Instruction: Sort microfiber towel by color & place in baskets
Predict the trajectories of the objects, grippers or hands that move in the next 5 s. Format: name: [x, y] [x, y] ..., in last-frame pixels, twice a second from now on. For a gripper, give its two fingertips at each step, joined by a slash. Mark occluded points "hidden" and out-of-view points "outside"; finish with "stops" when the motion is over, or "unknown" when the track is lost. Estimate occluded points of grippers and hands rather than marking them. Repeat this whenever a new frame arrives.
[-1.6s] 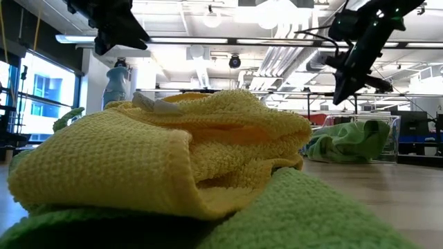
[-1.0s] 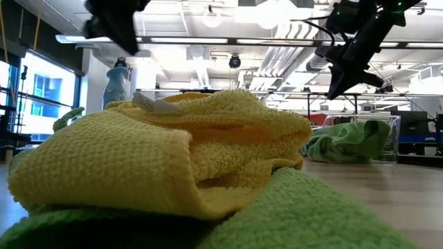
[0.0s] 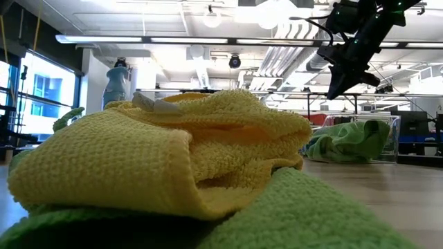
robot's left gripper: outside outside outside [127, 67]/[127, 67] [206, 41]/[206, 41] [222, 96]/[222, 96] [220, 121]/[220, 121] [220, 101]/[222, 100] [222, 125]/[224, 125] [222, 142]/[224, 142] [220, 109]/[223, 109]

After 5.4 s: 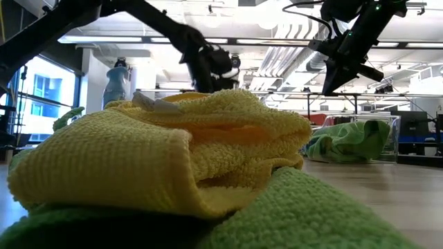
robot's left gripper: [216, 127]/[219, 127] [214, 134]/[218, 134] [209, 91]/[213, 89] [201, 75]/[205, 70] [159, 73]/[161, 67] [126, 57]/[125, 50] [114, 59]/[111, 52] stops
robot's right gripper: [323, 95]/[323, 95] [323, 95]/[323, 95] [323, 95]/[323, 95] [321, 94]/[321, 94] [316, 88]/[316, 88] [298, 60]/[298, 60] [330, 58]/[330, 58] outside outside outside outside

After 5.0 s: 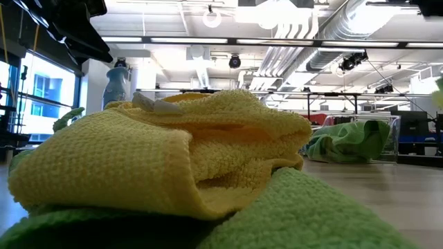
green microfiber towel: [440, 83] [415, 19] [414, 28] [427, 76] [421, 129] [422, 122] [423, 123] [424, 124] [417, 147] stops
pale yellow microfiber towel: [438, 99] [413, 93] [412, 99] [426, 116] [420, 162] [422, 159] [421, 160] [421, 162] [418, 174] stops

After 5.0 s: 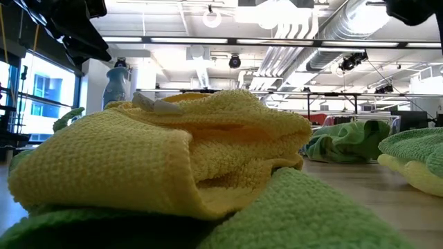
green microfiber towel: [417, 147] [417, 147] [417, 147] [415, 147] [398, 120] [372, 75] [329, 72] [342, 84] [347, 102] [346, 115] [341, 126]
robot's left gripper: [110, 59]/[107, 50] [109, 58]/[106, 49] [109, 58]/[106, 49] [109, 58]/[106, 49] [108, 57]/[104, 48] [108, 57]/[104, 48] [115, 61]/[112, 55] [124, 62]/[123, 58] [129, 62]/[129, 59] stops
robot's right gripper: outside outside outside outside outside [366, 18]/[366, 18] [328, 25]/[328, 25] [343, 51]/[343, 51] [334, 71]/[334, 71] [340, 86]/[340, 86] [334, 117]/[334, 117]

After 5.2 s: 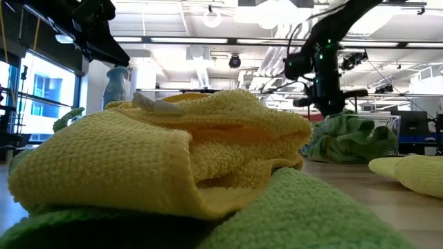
green microfiber towel: [339, 130] [334, 138] [334, 137] [336, 133] stops
robot's left gripper: [129, 64]/[129, 60] [128, 65]/[129, 62] [127, 67]/[128, 63] [127, 67]/[128, 63] [127, 67]/[128, 63] [127, 66]/[128, 63] [127, 55]/[127, 50] [122, 44]/[120, 39] stops
robot's right gripper: [332, 129]/[332, 129] [325, 149]/[325, 149] [319, 147]/[329, 148] [318, 110]/[329, 112] [301, 90]/[302, 90] [287, 64]/[287, 64] [268, 53]/[268, 53] [269, 65]/[269, 65] [260, 71]/[262, 78] [218, 117]/[223, 122] [212, 167]/[214, 165]

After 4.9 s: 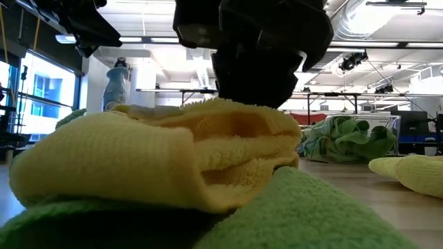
yellow microfiber towel with tag: [160, 156] [186, 116] [224, 29] [222, 47] [222, 65] [224, 76] hidden hidden hidden hidden hidden
robot's left gripper: [121, 44]/[120, 39] [121, 44]/[120, 39] [121, 44]/[120, 39] [124, 43]/[122, 38] [127, 32]/[126, 28] [129, 32]/[129, 29] [130, 32]/[130, 29] [126, 30]/[127, 27] [126, 30]/[127, 26] [126, 30]/[127, 27] [125, 38]/[125, 35]
robot's right gripper: [207, 165]/[209, 161] [240, 75]/[240, 76] outside [230, 33]/[230, 33] [234, 45]/[234, 45] [227, 77]/[227, 77] [211, 111]/[211, 111] [213, 143]/[214, 143] [207, 128]/[215, 131] [217, 83]/[224, 86] [237, 53]/[245, 61]

